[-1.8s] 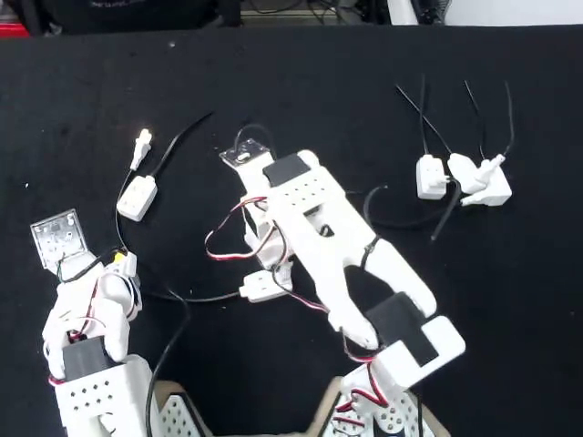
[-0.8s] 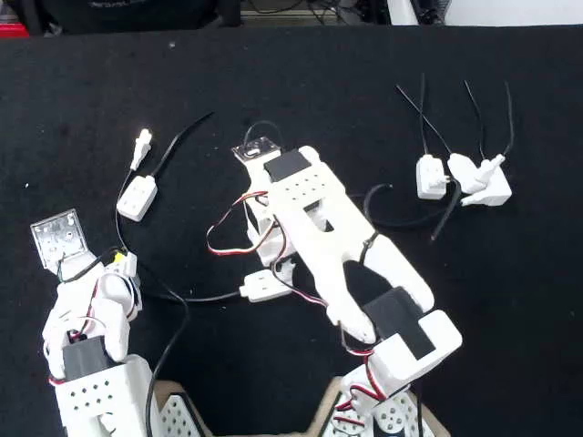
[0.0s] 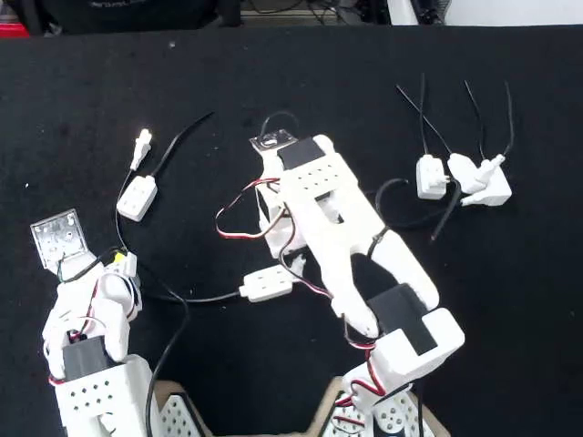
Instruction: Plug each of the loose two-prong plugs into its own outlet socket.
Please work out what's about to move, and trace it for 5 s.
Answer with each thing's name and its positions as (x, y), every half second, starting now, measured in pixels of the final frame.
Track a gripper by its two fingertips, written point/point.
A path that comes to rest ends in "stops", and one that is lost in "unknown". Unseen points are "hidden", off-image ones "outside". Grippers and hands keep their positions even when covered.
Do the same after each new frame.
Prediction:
white two-prong plug with black cord: (296, 268) (288, 262) (287, 261) (277, 270) (280, 273) (274, 274) (269, 278) hidden hidden hidden hidden
left gripper: (122, 252)/(117, 255) (122, 252)/(117, 255) (122, 252)/(117, 255) (122, 252)/(117, 255) (122, 252)/(117, 255) (117, 253)/(112, 256) (105, 256)/(100, 259) (97, 259)/(92, 261) stops
right gripper: (289, 262)/(304, 259) (281, 257)/(296, 252) (280, 256)/(295, 251) (271, 267)/(286, 261) (272, 269)/(288, 265) (267, 272)/(281, 264) (262, 280)/(271, 268) (266, 285)/(271, 271) (353, 212)/(366, 205) (373, 183)/(393, 179) (371, 170)/(397, 167)

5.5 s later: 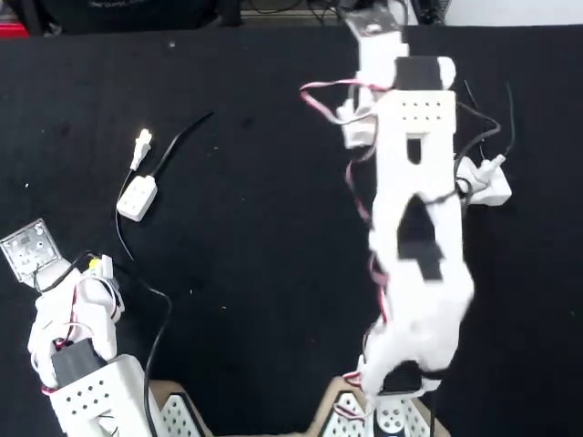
white outlet socket with black cord: (138, 198) (138, 198) (138, 198) (138, 198) (138, 198) (138, 198) (142, 201) (147, 206) (155, 228) (164, 261) (167, 284)
left gripper: (97, 259)/(92, 261) (92, 246)/(87, 249) (86, 222)/(80, 225) (93, 201)/(78, 205) (117, 191)/(80, 197) (148, 181)/(113, 178) (159, 197)/(122, 190) (162, 206)/(128, 197) (167, 224)/(135, 217) (176, 256)/(142, 250) (170, 275)/(134, 274)
right gripper: (369, 157)/(401, 155) (303, 210)/(329, 200) (270, 251)/(289, 239) (255, 273)/(270, 262) (254, 274)/(270, 262) (254, 274)/(270, 262) (254, 274)/(270, 262) (261, 270)/(277, 258) (281, 262)/(298, 252) (307, 253)/(326, 246) (328, 246)/(349, 240)

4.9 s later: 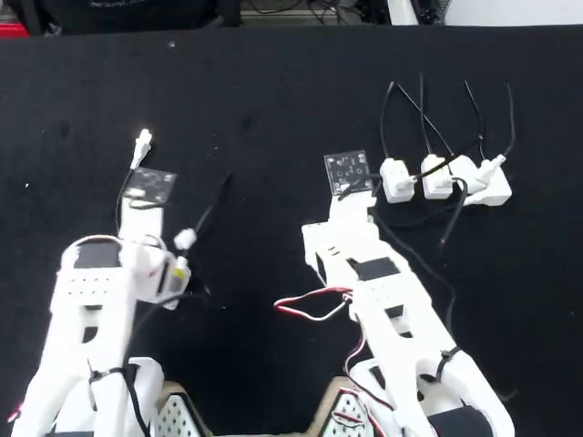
white outlet socket with black cord: (171, 287) (162, 280) (194, 290) (201, 291) (201, 291) (198, 294) (196, 300) (198, 300) (200, 300) (227, 276) (237, 264)
left gripper: (182, 280)/(148, 276) (142, 264)/(101, 270) (178, 283)/(143, 278) (189, 251)/(157, 249) (194, 246)/(176, 244) (176, 248)/(145, 248) (149, 272)/(110, 271) (163, 278)/(126, 274) (177, 284)/(143, 277) (227, 282)/(196, 273) (226, 258)/(194, 258)
right gripper: (328, 246)/(349, 240) (328, 246)/(349, 240) (328, 246)/(349, 240) (328, 246)/(349, 240) (328, 246)/(349, 240) (328, 246)/(349, 240) (330, 245)/(351, 240) (336, 244)/(357, 239) (343, 242)/(363, 238) (348, 240)/(369, 236) (351, 239)/(372, 235)

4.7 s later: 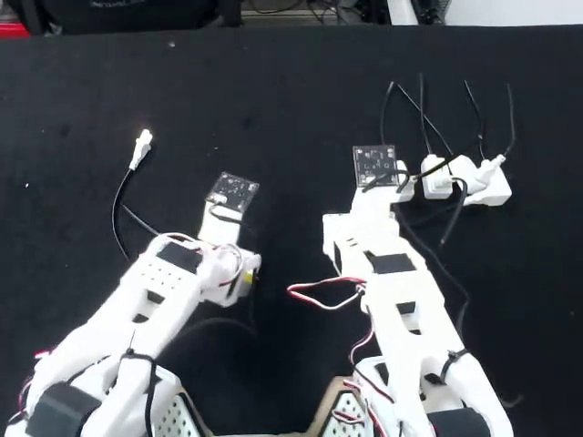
white outlet socket with black cord: (238, 266) (237, 263) (236, 259) (228, 276) (219, 293) (233, 283) (253, 267) (272, 251) stops
left gripper: (248, 281)/(217, 271) (211, 243)/(178, 249) (174, 204)/(139, 228) (163, 228)/(127, 246) (152, 253)/(115, 265) (200, 269)/(168, 269) (255, 278)/(229, 267) (267, 259)/(232, 248) (161, 160)/(128, 168) (155, 146)/(129, 153) (151, 143)/(132, 146)
right gripper: (351, 239)/(372, 235) (351, 239)/(372, 235) (351, 239)/(372, 235) (351, 239)/(372, 235) (351, 239)/(372, 235) (355, 237)/(376, 234) (361, 235)/(381, 233) stops

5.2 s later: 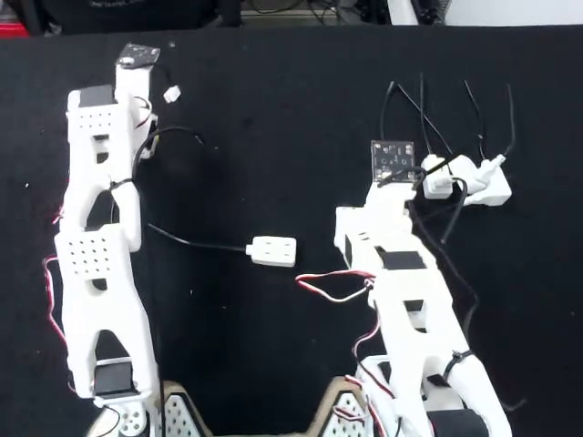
left gripper: (149, 146)/(133, 145) (177, 133)/(161, 133) (226, 173)/(205, 170) (275, 213)/(249, 208) (252, 225)/(222, 225) (181, 218)/(148, 229) (180, 228)/(157, 235) stops
right gripper: (363, 235)/(384, 233) (363, 235)/(384, 233) (373, 241)/(399, 240) (383, 248)/(414, 247) (346, 259)/(379, 256) (278, 272)/(312, 266) (273, 271)/(308, 268) (277, 276)/(307, 273) (279, 279)/(306, 281) (284, 280)/(305, 286) (294, 278)/(309, 284)

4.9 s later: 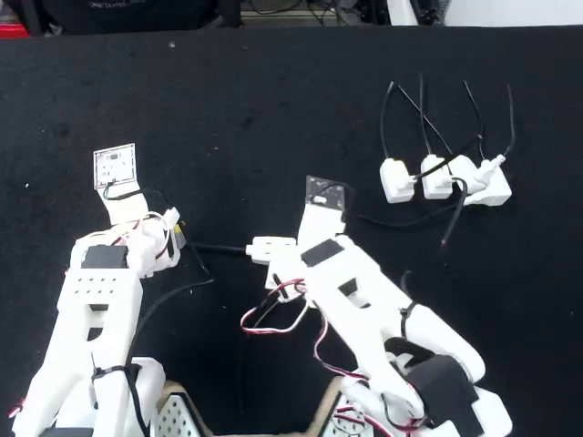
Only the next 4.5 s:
white two-prong plug with black cord: (294, 285) (321, 279) hidden (339, 299) (348, 306) hidden hidden hidden hidden hidden
left gripper: (180, 230)/(160, 238) (180, 230)/(160, 238) (180, 230)/(160, 238) (159, 229)/(139, 239) (156, 229)/(136, 239) (170, 233)/(147, 241) (191, 237)/(164, 241) (201, 242)/(166, 246) (211, 236)/(167, 246) (211, 236)/(167, 246)
right gripper: (288, 280)/(303, 287) (316, 270)/(332, 275) (338, 231)/(349, 218) (326, 295)/(336, 283) (335, 300)/(345, 290) (288, 285)/(297, 273) (254, 280)/(261, 267) (243, 291)/(250, 278) (248, 297)/(255, 284) (249, 299)/(257, 286)

